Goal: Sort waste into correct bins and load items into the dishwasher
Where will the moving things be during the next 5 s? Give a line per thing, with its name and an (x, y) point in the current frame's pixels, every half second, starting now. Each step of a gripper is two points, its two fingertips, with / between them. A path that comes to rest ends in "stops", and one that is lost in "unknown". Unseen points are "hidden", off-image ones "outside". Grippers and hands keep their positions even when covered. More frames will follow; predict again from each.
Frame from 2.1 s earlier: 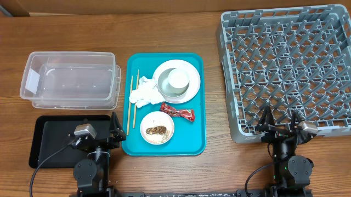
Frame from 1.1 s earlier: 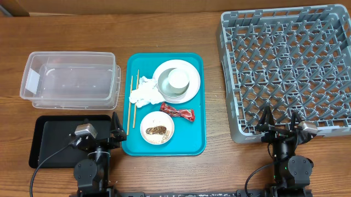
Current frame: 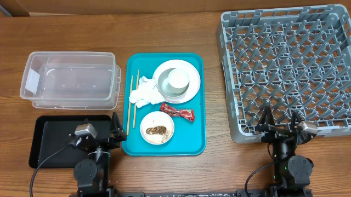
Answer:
robot's left gripper: (88, 119)/(114, 113) (88, 119)/(114, 113) (88, 119)/(114, 113) (88, 119)/(114, 113) (88, 119)/(114, 113) (97, 116)/(123, 115) (95, 105)/(125, 102) (110, 98)/(133, 86) (129, 110)/(152, 97) (164, 102)/(181, 101) (186, 111)/(186, 111)

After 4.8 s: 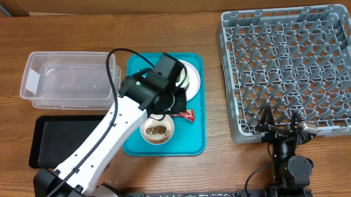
robot's left gripper: (179, 106)/(179, 106) (178, 116)/(189, 115) (177, 112)/(187, 108) (174, 113)/(185, 108) (174, 113)/(183, 108) (173, 115)/(182, 110) (175, 114)/(181, 111) (177, 113)/(179, 112) (178, 113)/(179, 112) (175, 116)/(185, 111) (181, 116)/(181, 116)

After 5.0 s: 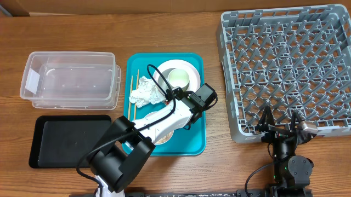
red snack wrapper: (178, 111) hidden (111, 83) (99, 81) (88, 81) (83, 88) (86, 92) hidden hidden (86, 90) (86, 90)
robot's left gripper: (181, 116)/(181, 116) (178, 111)/(179, 111) (135, 82)/(135, 82) (97, 80)/(97, 80) (91, 79)/(91, 79) (82, 88)/(86, 84) (79, 97)/(96, 78) (79, 97)/(101, 76) (133, 90)/(145, 86) (145, 99)/(158, 97) (145, 103)/(159, 101)

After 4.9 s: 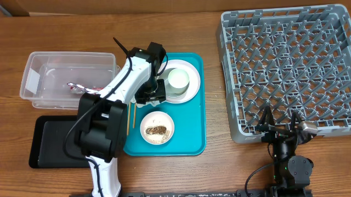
crumpled white napkin: (146, 94) (145, 94) (145, 94) (145, 94) (145, 94) (145, 95) (144, 94) (143, 91) (115, 85) (87, 78) (82, 85)
robot's left gripper: (146, 103)/(160, 101) (149, 101)/(155, 101) (152, 101)/(152, 101) (145, 95)/(149, 95) (134, 92)/(154, 92) (136, 98)/(153, 98) (141, 101)/(149, 101) (145, 93)/(145, 93) (131, 70)/(131, 70) (90, 73)/(90, 73) (71, 81)/(90, 69)

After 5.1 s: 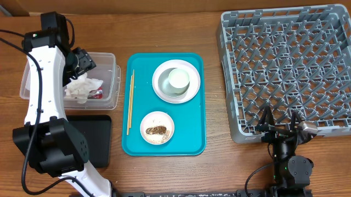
wooden chopstick: (129, 105) (129, 105) (129, 105) (129, 105) (129, 105) (129, 105) (129, 105) (133, 106) (136, 105) (138, 105) (135, 105)
wooden chopstick: (132, 99) (132, 99) (132, 99) (132, 99) (132, 99) (132, 99) (132, 99) (136, 99) (139, 99) (141, 99) (142, 99)
robot's left gripper: (73, 80)/(90, 69) (113, 76)/(115, 75) (137, 87)/(137, 87) (140, 102)/(140, 102) (134, 101)/(138, 101) (131, 103)/(136, 103) (126, 102)/(126, 102) (128, 106)/(128, 106) (130, 106)/(130, 106) (137, 104)/(138, 104) (143, 92)/(143, 92)

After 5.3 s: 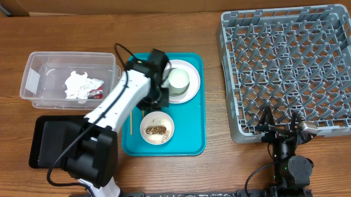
small white bowl: (157, 128) (157, 128) (157, 128) (157, 129) (157, 127) (143, 126) (120, 127) (97, 128) (85, 125) (81, 118) (79, 114)
brown food scrap: (156, 130) (156, 130) (156, 130) (156, 131) (156, 129) (142, 128) (119, 129) (96, 131) (83, 135) (80, 140) (78, 142)
robot's left gripper: (158, 109)/(158, 109) (174, 121)/(174, 122) (169, 128)/(174, 128) (172, 131)/(175, 132) (172, 131)/(172, 131) (167, 128)/(167, 128) (138, 127)/(138, 127) (108, 116)/(108, 116) (82, 119)/(82, 119) (78, 112)/(78, 111) (79, 110)/(79, 110)

